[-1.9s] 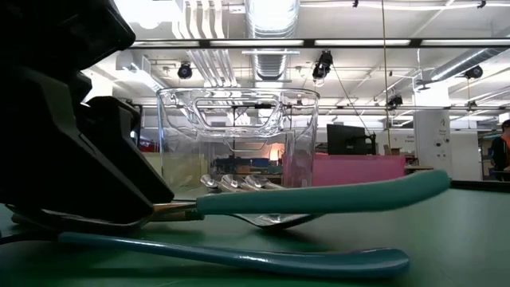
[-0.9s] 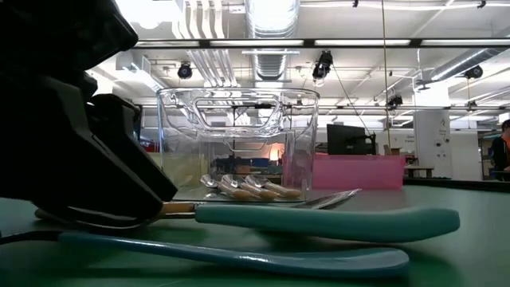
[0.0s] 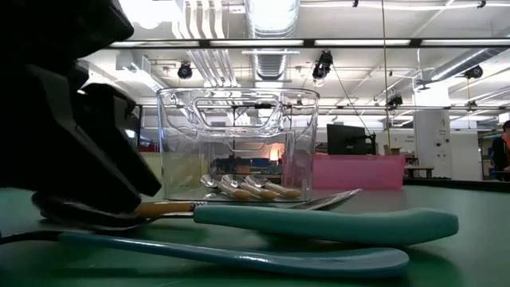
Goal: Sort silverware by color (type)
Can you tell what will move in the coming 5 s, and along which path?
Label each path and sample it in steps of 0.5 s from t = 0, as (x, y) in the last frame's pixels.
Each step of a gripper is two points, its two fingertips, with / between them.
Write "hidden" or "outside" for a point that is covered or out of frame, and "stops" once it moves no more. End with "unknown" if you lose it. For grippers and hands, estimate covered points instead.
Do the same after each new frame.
yellow-handled spoon: (223, 206) (223, 206) (222, 206) (221, 206) (220, 206) (215, 203) (208, 199) (205, 200) (202, 202) (203, 202) (201, 197)
teal-handled spoon: (245, 218) (245, 218) (234, 207) (227, 209) (220, 208) (229, 211) (237, 220) (218, 218) (204, 216) stops
blue-handled spoon: (199, 254) (199, 254) (199, 254) (199, 254) (199, 254) (199, 254) (199, 254) (197, 254) (193, 254) (190, 254) (187, 254)
robot's left gripper: (154, 183)/(135, 195) (152, 182)/(134, 193) (152, 182)/(138, 193) (149, 181)/(131, 192) (155, 194)/(141, 210) (151, 201)/(143, 210) (155, 186)/(154, 187) (152, 186)/(148, 190) (153, 186)/(138, 205) (148, 195)/(136, 210) (142, 206)/(138, 212)

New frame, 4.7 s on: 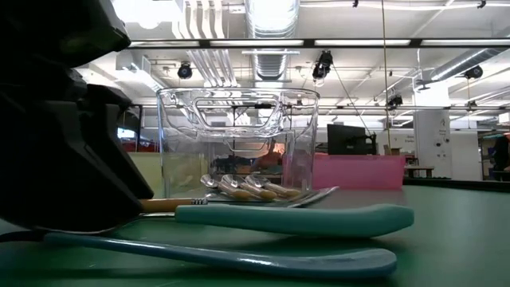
blue-handled spoon: (188, 254) (186, 254) (182, 254) (179, 255) stops
robot's left gripper: (145, 202)/(135, 214) (152, 193)/(151, 194) (148, 194)/(147, 194) (160, 159)/(153, 170) (112, 106)/(95, 108) (115, 105)/(111, 104) (142, 143)/(129, 144) (155, 151)/(133, 153) (155, 154)/(133, 156) stops

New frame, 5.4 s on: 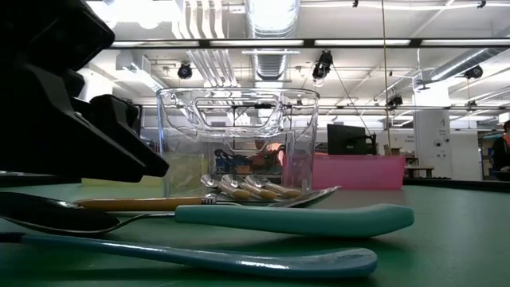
yellow-handled spoon: (208, 201) (208, 201) (208, 201) (208, 199) (207, 194) (201, 167) (186, 94) hidden hidden hidden hidden
robot's left gripper: (163, 166)/(141, 170) (169, 183)/(151, 190) (173, 188)/(157, 195) (176, 203)/(166, 208) (173, 205)/(170, 207) (173, 172)/(169, 174) (164, 98)/(158, 97) outside outside outside outside

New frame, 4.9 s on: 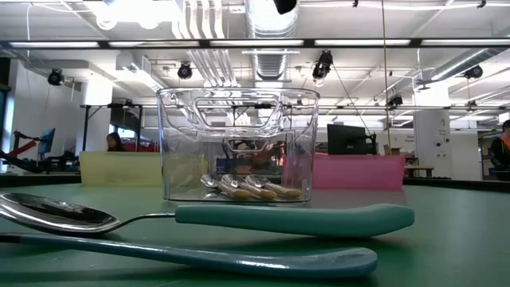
yellow-handled spoon: hidden hidden hidden hidden (194, 17) (206, 45) (217, 73) (229, 95) (240, 110) (220, 89) (223, 94)
robot's right gripper: outside outside outside outside (211, 9)/(213, 11) (218, 42)/(220, 45) (220, 62)/(222, 64) (216, 96)/(218, 98) (238, 116)/(241, 118) (211, 90)/(213, 93) (193, 79)/(195, 81)

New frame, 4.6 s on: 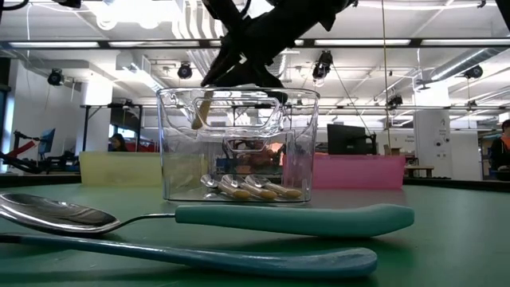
yellow-handled spoon: (214, 82) (225, 97) (234, 130) (237, 148) (238, 149) stops
robot's right gripper: (205, 86)/(207, 89) (200, 82)/(202, 84) (229, 128)/(232, 130) (227, 147)/(230, 148) stops

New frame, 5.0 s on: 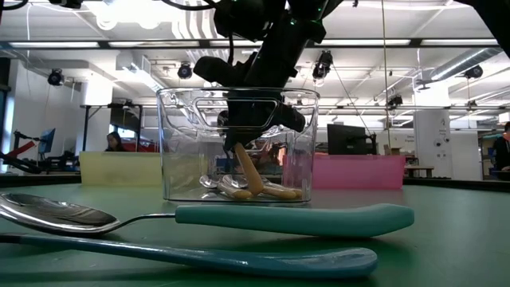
yellow-handled spoon: (241, 151) (237, 173) (235, 187) (235, 187) (235, 187) (235, 187) (237, 187) (241, 187) (233, 189) stops
yellow-handled spoon: (226, 187) (215, 187) (209, 187) (209, 187) (209, 187) (209, 187) (209, 187) (224, 184) stops
robot's right gripper: (230, 149)/(233, 150) (228, 148)/(235, 151) (228, 148)/(235, 151) (220, 134)/(226, 137) (215, 136)/(215, 136) (212, 170)/(212, 170) (217, 179)/(217, 179) (230, 184)/(230, 184) (240, 186)/(240, 186) (236, 171)/(236, 171) (231, 178)/(231, 178)

